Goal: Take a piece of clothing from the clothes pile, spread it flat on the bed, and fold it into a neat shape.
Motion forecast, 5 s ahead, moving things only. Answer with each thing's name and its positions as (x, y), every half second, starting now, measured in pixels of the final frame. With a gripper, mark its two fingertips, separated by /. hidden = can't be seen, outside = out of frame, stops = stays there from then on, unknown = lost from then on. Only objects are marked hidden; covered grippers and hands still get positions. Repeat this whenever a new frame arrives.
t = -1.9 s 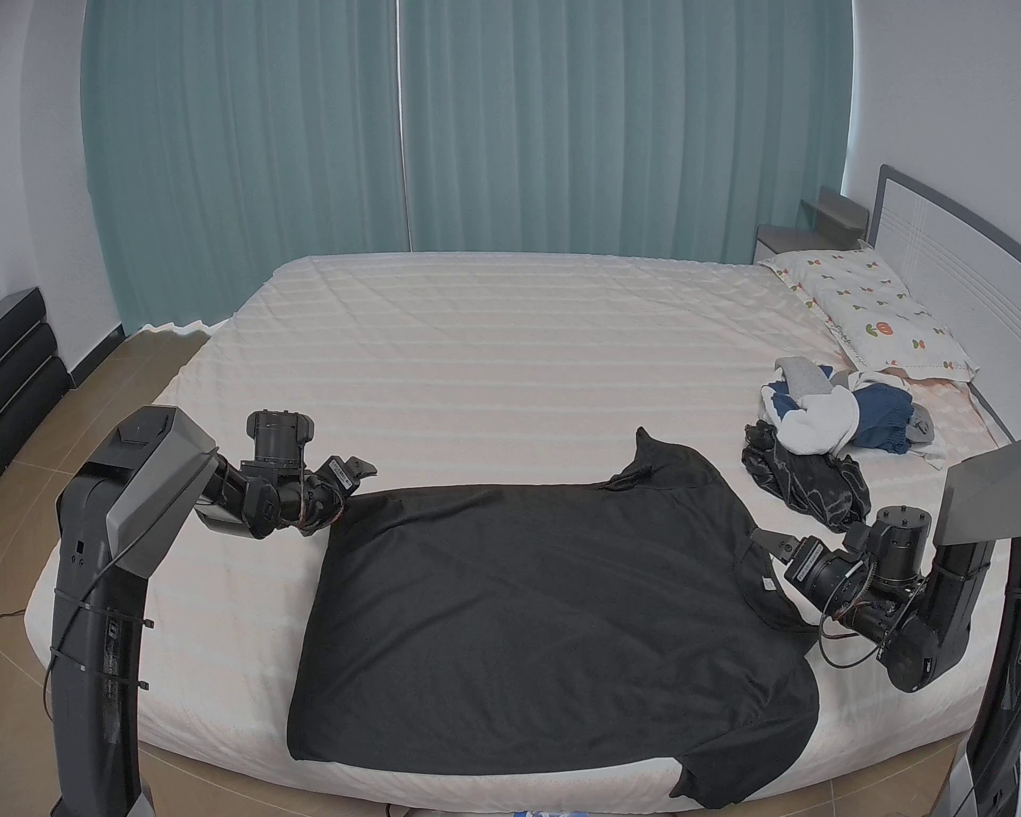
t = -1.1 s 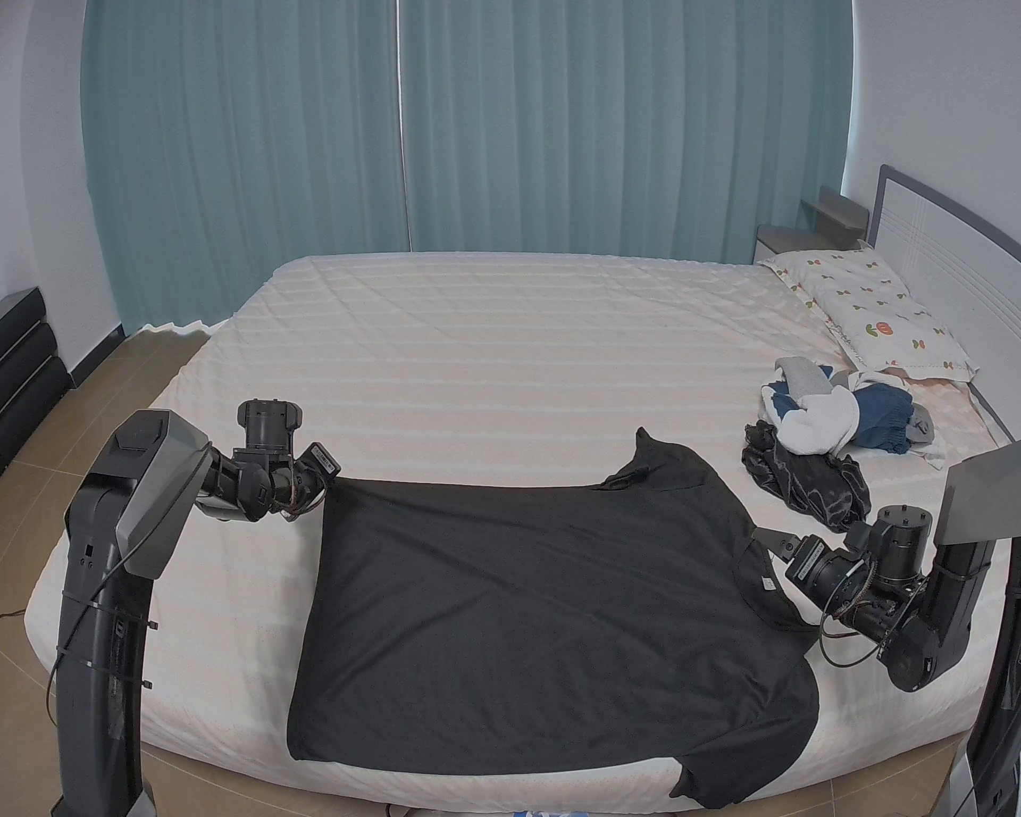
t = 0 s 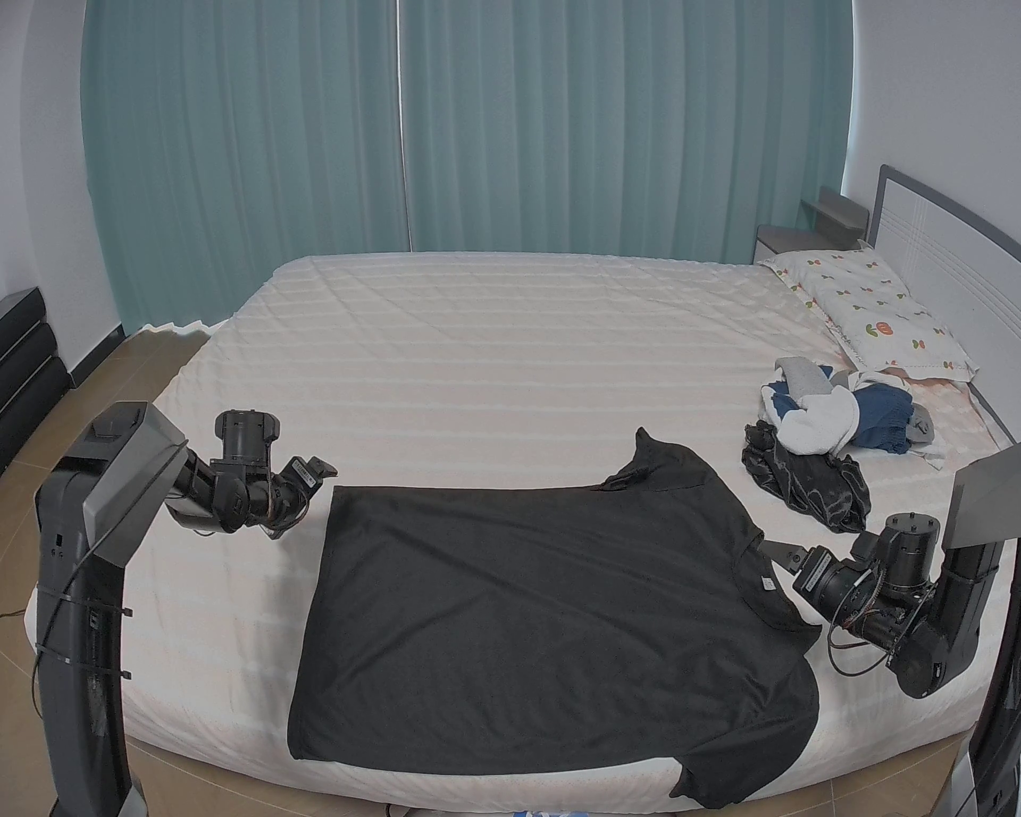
black T-shirt: (562, 624) (561, 614) (560, 589) (558, 569) stops
robot's left gripper: (299, 519)/(336, 474) (290, 597)/(332, 548) (285, 653)/(329, 606) (285, 665)/(340, 636) (297, 674)/(358, 657) (301, 674)/(365, 663) (328, 669)/(332, 669) (325, 651)/(328, 649) (323, 637)/(325, 635) (318, 634)/(320, 631) (315, 631)/(318, 628)
robot's right gripper: (765, 540)/(801, 575) (766, 574)/(803, 606) (768, 607)/(805, 638) (767, 611)/(804, 641) (768, 609)/(805, 640) (768, 609)/(805, 640) (770, 608)/(806, 639) (784, 606)/(820, 631) (770, 636)/(811, 651) (766, 625)/(796, 635) (778, 582)/(780, 583)

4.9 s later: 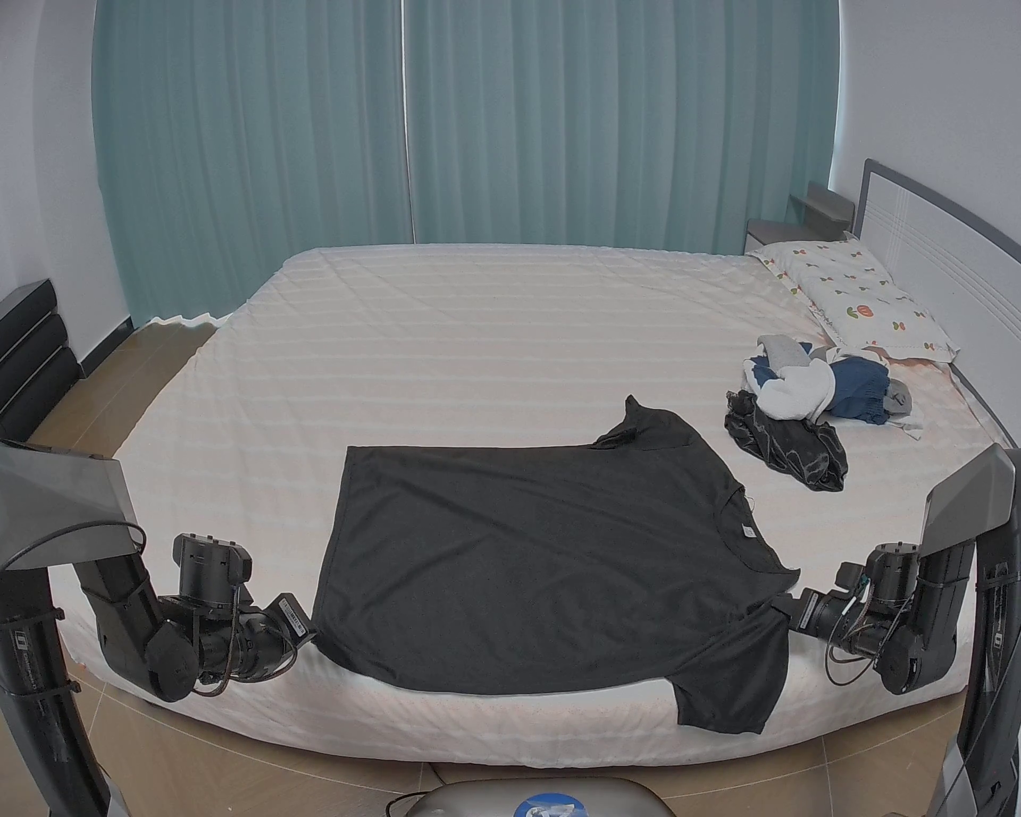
black T-shirt: (558, 567) (555, 560) (555, 560) (556, 560) (557, 560) (558, 560) (564, 562) (566, 566) (564, 575) (562, 586) (558, 603)
robot's left gripper: (316, 632)/(319, 630) (311, 627)/(314, 625) (311, 627)/(314, 625) (312, 628)/(314, 625) (312, 628)/(314, 625) (312, 630)/(315, 627) (305, 636)/(308, 634) (295, 649)/(298, 647) (290, 677)/(293, 675) (277, 700)/(280, 699) (267, 727)/(271, 727)
robot's right gripper: (778, 596)/(781, 597) (762, 560)/(773, 564) (766, 574)/(802, 590) (751, 616)/(787, 620) (750, 624)/(764, 625) (784, 638)/(786, 638) (811, 657)/(812, 657) (810, 672)/(811, 672) (807, 687)/(809, 687) (806, 703)/(808, 703) (806, 722)/(808, 721)

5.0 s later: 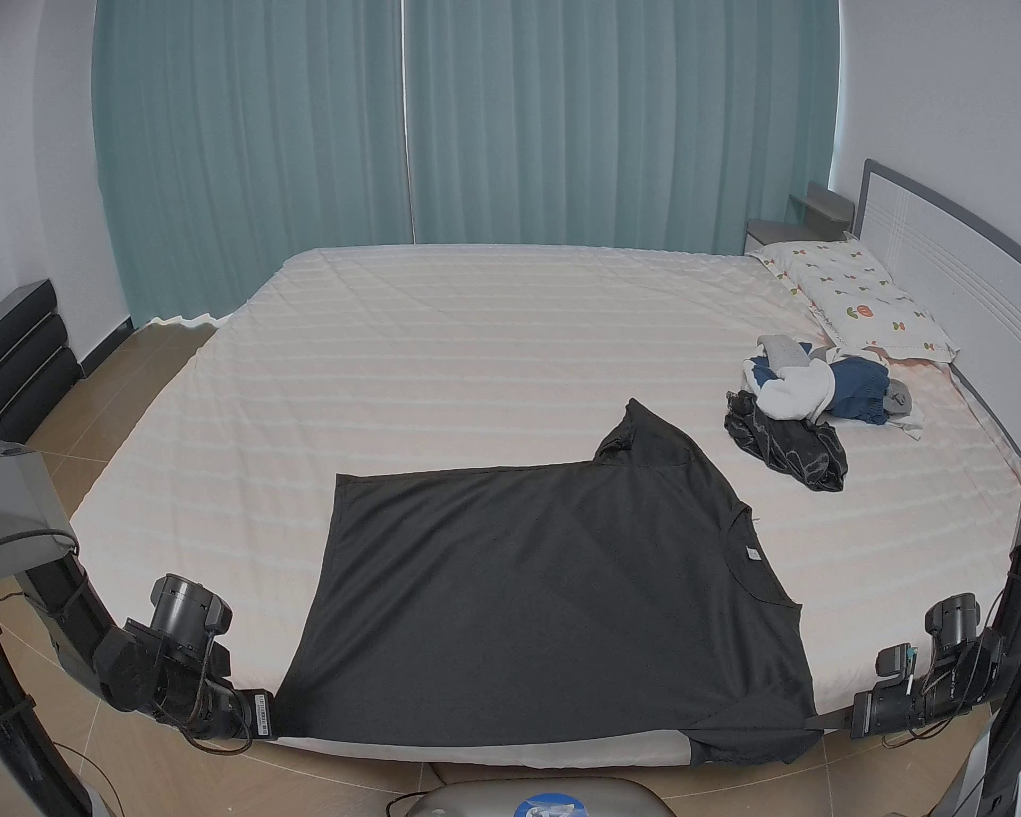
black T-shirt: (558, 603) (560, 608) (562, 587) (562, 579) (558, 576) (557, 574) (555, 573) (555, 573) (555, 573) (555, 573) (556, 582)
robot's left gripper: (267, 727)/(271, 727) (265, 720)/(269, 720) (271, 653)/(275, 652) (260, 626)/(264, 624) (264, 607)/(268, 605) (279, 586)/(282, 584) (290, 578)/(293, 576) (306, 575)/(308, 573) (313, 577)/(316, 575) (293, 598)/(339, 553) (291, 604)/(333, 554)
robot's right gripper: (806, 722)/(808, 721) (809, 709)/(811, 709) (815, 657)/(816, 657) (817, 643)/(819, 642) (811, 622)/(812, 621) (794, 599)/(795, 599) (787, 588)/(788, 588) (776, 588)/(778, 588) (768, 581)/(769, 582) (770, 554)/(789, 579) (780, 564)/(796, 597)

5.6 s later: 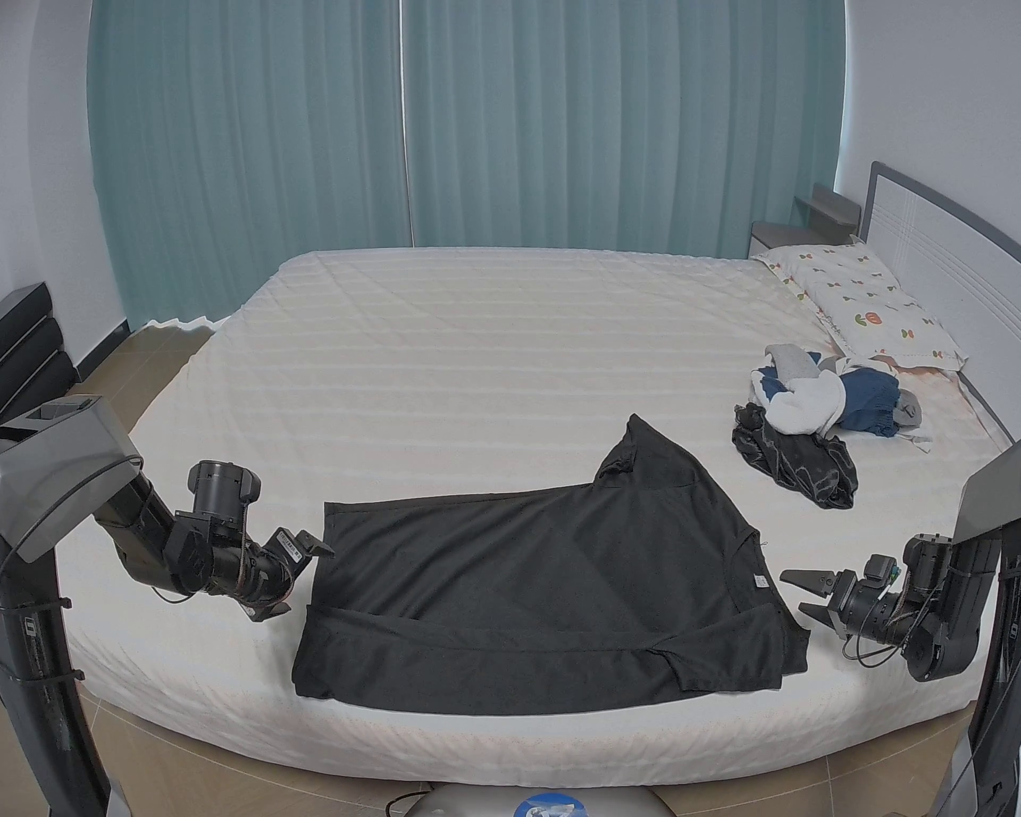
black T-shirt: (557, 597) (558, 619) stops
robot's left gripper: (290, 604)/(332, 554) (292, 616)/(341, 576) (294, 621)/(342, 605) (300, 630)/(348, 626) (311, 638)/(350, 637) (324, 647)/(327, 647) (323, 648)/(326, 648) (323, 647)/(327, 647) (323, 646)/(327, 645) (323, 647)/(326, 646) (316, 641)/(319, 640)
robot's right gripper: (786, 570)/(804, 601) (787, 574)/(807, 602) (783, 582)/(804, 608) (782, 585)/(803, 611) (780, 589)/(800, 615) (774, 583)/(801, 597) (752, 601)/(785, 602) (746, 635)/(781, 629) (767, 636)/(769, 636) (771, 599)/(772, 599) (758, 611)/(760, 612)

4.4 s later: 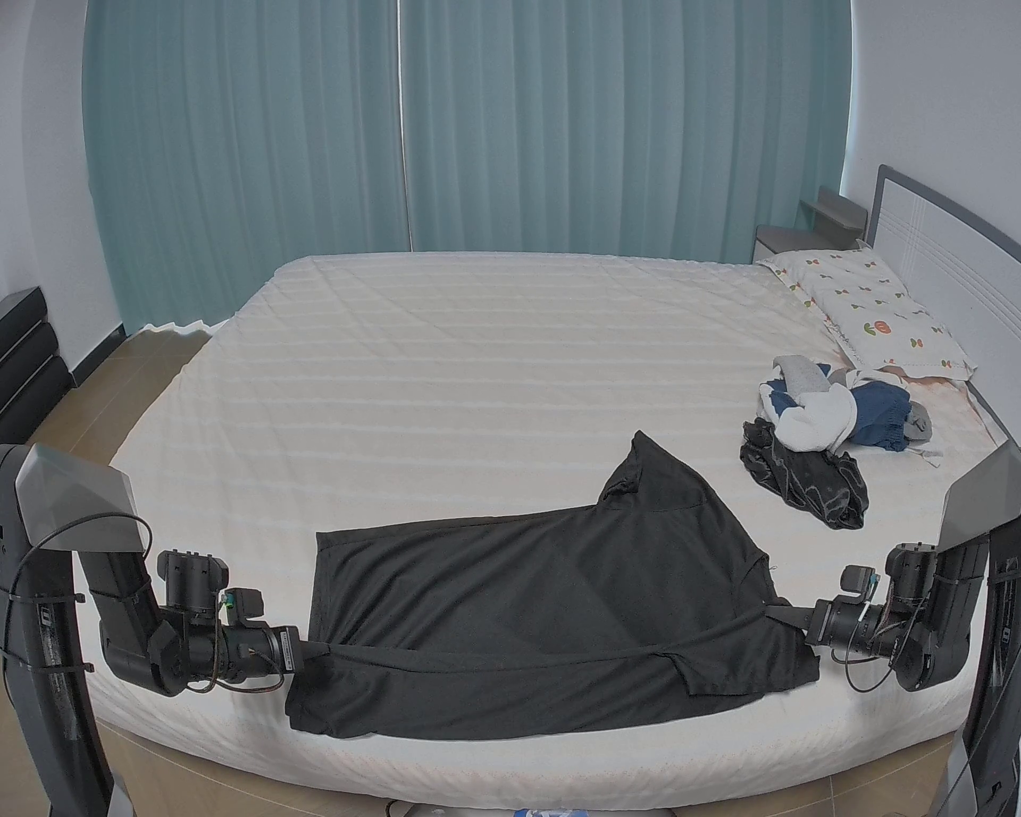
robot's left gripper: (323, 646)/(326, 646) (318, 643)/(322, 643) (311, 632)/(315, 632) (284, 619)/(331, 606) (291, 546)/(335, 515) (305, 533)/(349, 502) (323, 534)/(358, 513) (326, 507)/(329, 505) (320, 504)/(323, 502) (296, 528)/(337, 493) (287, 592)/(333, 568)
robot's right gripper: (771, 605)/(773, 605) (759, 608)/(761, 608) (767, 612)/(769, 613) (767, 615)/(768, 616) (763, 626)/(765, 626) (759, 635)/(760, 636) stops

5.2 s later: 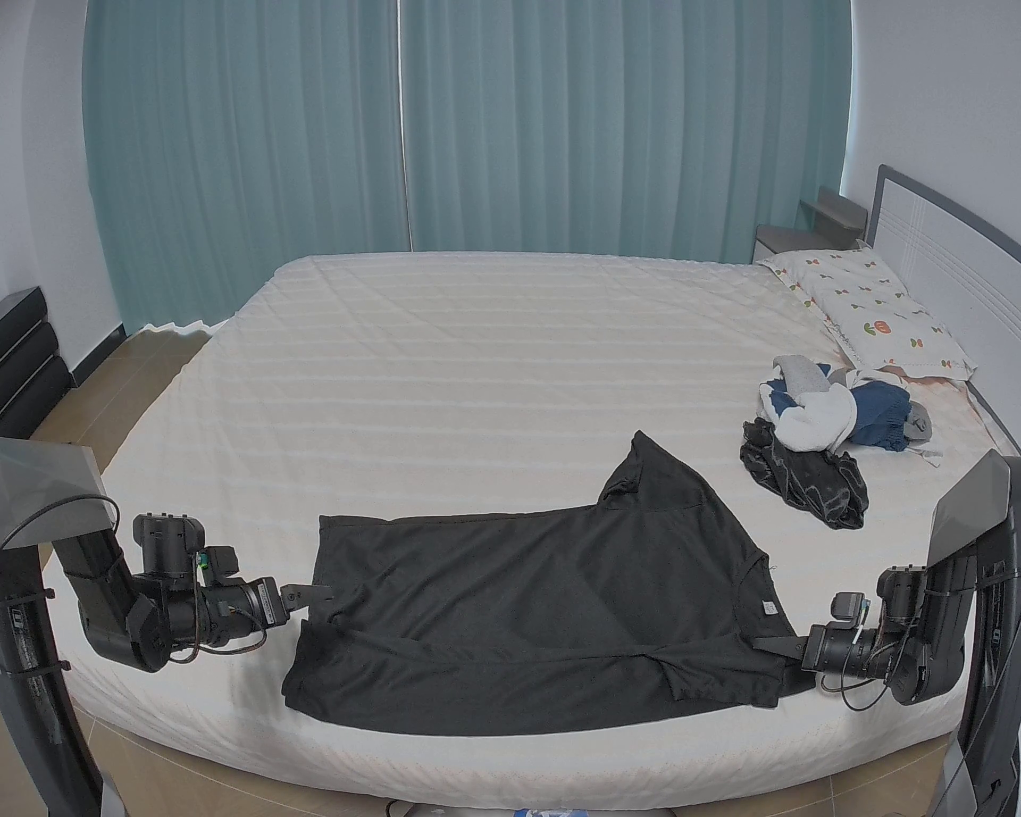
robot's left gripper: (283, 607)/(331, 592) (299, 620)/(348, 610) (312, 626)/(318, 625) (306, 628)/(309, 627) (290, 623)/(293, 622) (276, 639)/(279, 638) (273, 650)/(276, 649) (273, 642)/(276, 640) (277, 627)/(280, 625) (286, 627)/(289, 625) (297, 632)/(299, 631)
robot's right gripper: (759, 637)/(760, 637) (759, 637)/(760, 638) (759, 637)/(760, 638) (767, 628)/(769, 628) (787, 606)/(788, 607) (805, 609)/(806, 609) (808, 632)/(809, 632) (809, 634)/(811, 634) (797, 599)/(798, 600) (769, 593)/(770, 594) (762, 599)/(764, 600)

